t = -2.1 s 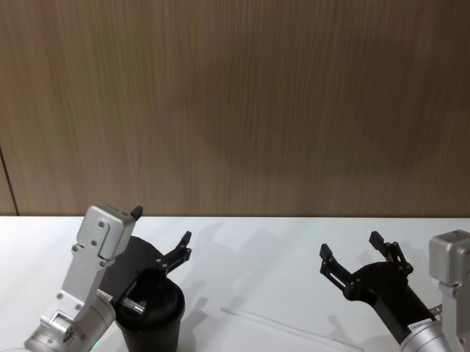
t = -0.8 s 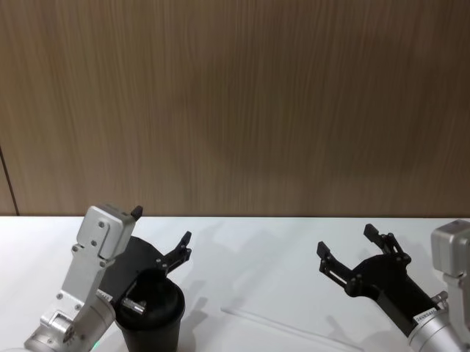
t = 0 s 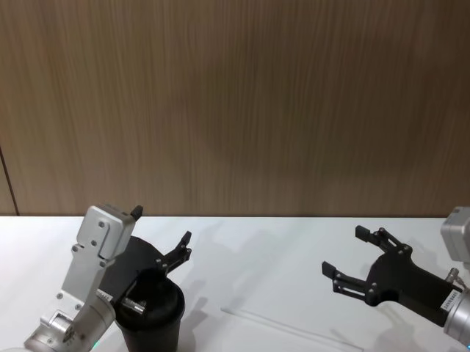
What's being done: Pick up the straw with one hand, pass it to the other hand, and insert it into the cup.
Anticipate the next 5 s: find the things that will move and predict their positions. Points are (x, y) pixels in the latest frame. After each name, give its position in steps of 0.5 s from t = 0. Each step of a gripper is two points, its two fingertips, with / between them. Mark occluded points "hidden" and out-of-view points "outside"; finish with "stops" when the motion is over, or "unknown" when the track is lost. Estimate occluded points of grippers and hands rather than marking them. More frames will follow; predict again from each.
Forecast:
robot's right gripper: (324, 264)/(358, 229) (335, 288)/(361, 249) (336, 308)/(358, 267) (336, 324)/(353, 281) (337, 336)/(352, 292) (332, 345)/(347, 301) (329, 351)/(343, 307) outside/(341, 311) outside/(343, 313) outside/(344, 318) outside/(344, 326)

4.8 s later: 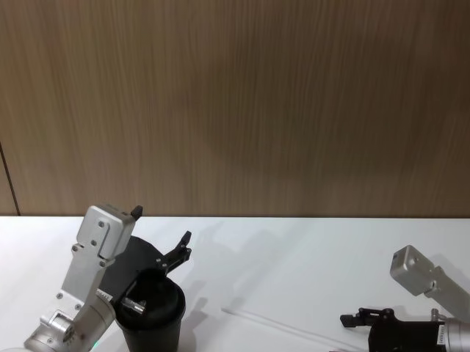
white straw: (292, 329) (292, 329) (292, 329) (292, 329) (291, 328) (289, 326) (290, 302) (291, 248) (293, 193) (299, 175) (303, 180)
robot's right gripper: outside/(344, 321) outside/(345, 331) outside/(347, 335) outside/(345, 341) outside/(341, 346) (338, 349)/(338, 346) (335, 319)/(336, 318) (334, 267)/(335, 266) (335, 231)/(336, 230) (333, 221)/(334, 220) (337, 236)/(338, 235)

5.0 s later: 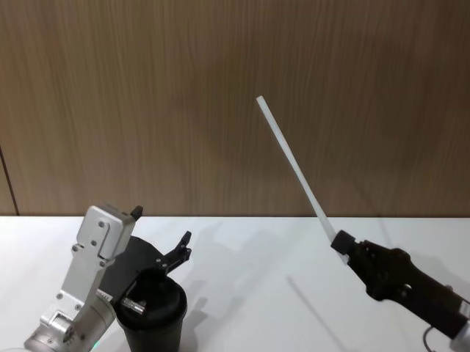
white straw: (303, 180) (301, 203) (273, 208) (251, 207) (239, 199) (231, 193) stops
robot's left gripper: (141, 208)/(187, 233) (141, 208)/(187, 233) (141, 208)/(187, 233) (141, 208)/(187, 233) (141, 208)/(187, 233) (143, 200)/(189, 226) (143, 177)/(192, 203) (140, 171)/(189, 201) (143, 187)/(188, 223) (155, 203)/(196, 241) (160, 209)/(198, 245)
robot's right gripper: (337, 236)/(338, 235) (348, 267)/(348, 265) (325, 274)/(325, 272) (297, 259)/(297, 258) (282, 250)/(283, 248) (278, 247)/(279, 245) stops

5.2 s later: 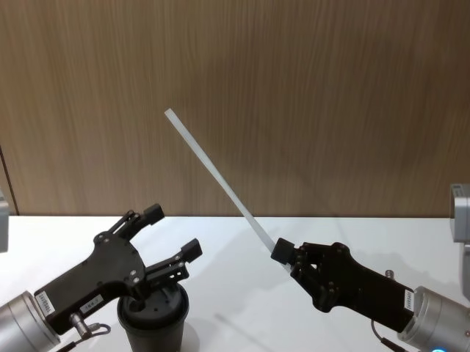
white straw: (230, 192) (230, 192) (230, 192) (230, 192) (230, 192) (230, 192) (230, 192) (227, 194) (223, 197) (204, 195) (201, 194)
robot's left gripper: (161, 207)/(198, 242) (172, 197)/(205, 230) (186, 186)/(217, 217) (194, 173)/(224, 202) (204, 164)/(233, 192) (207, 157)/(237, 182) (213, 152)/(237, 169) (218, 155)/(228, 161) (211, 161)/(214, 164) (199, 166)/(201, 167) (196, 165)/(198, 166)
robot's right gripper: (276, 245)/(277, 244) (276, 245)/(277, 244) (276, 245)/(277, 244) (276, 245)/(277, 244) (276, 245)/(277, 244) (276, 245)/(277, 244) (276, 245)/(277, 244) (276, 245)/(277, 244) (276, 245)/(277, 244) (271, 248)/(276, 239) (264, 255)/(278, 230)

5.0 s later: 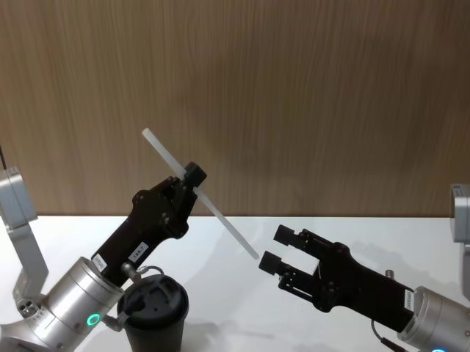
white straw: (201, 194) (188, 185) (172, 183) (150, 194) (132, 206) (114, 219) (108, 225) (110, 227) (112, 230) (116, 232) (125, 237)
robot's left gripper: (196, 165)/(198, 166) (190, 151)/(192, 152) (175, 156)/(176, 157) (157, 166)/(159, 167) (140, 177)/(142, 178) (118, 190)/(120, 191) (110, 196)/(112, 197) (116, 201)/(118, 201) (117, 201)/(119, 202) (120, 202)/(122, 203) (133, 209)/(134, 210)

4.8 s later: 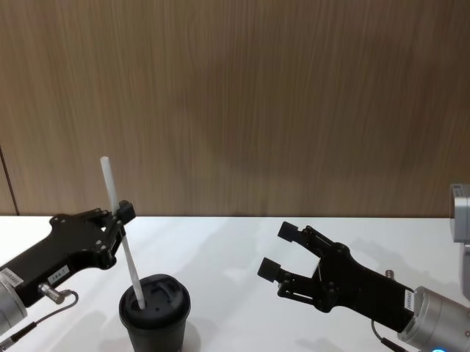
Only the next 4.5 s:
white straw: (123, 234) (128, 243) (129, 260) (130, 277) (131, 294) stops
robot's left gripper: (128, 205)/(130, 206) (135, 217)/(137, 218) (135, 227)/(145, 233) (125, 230)/(154, 248) (105, 233)/(148, 259) (96, 249)/(141, 279) (101, 271)/(145, 312) (110, 271)/(151, 316) (133, 258)/(168, 301) (156, 246)/(188, 288)

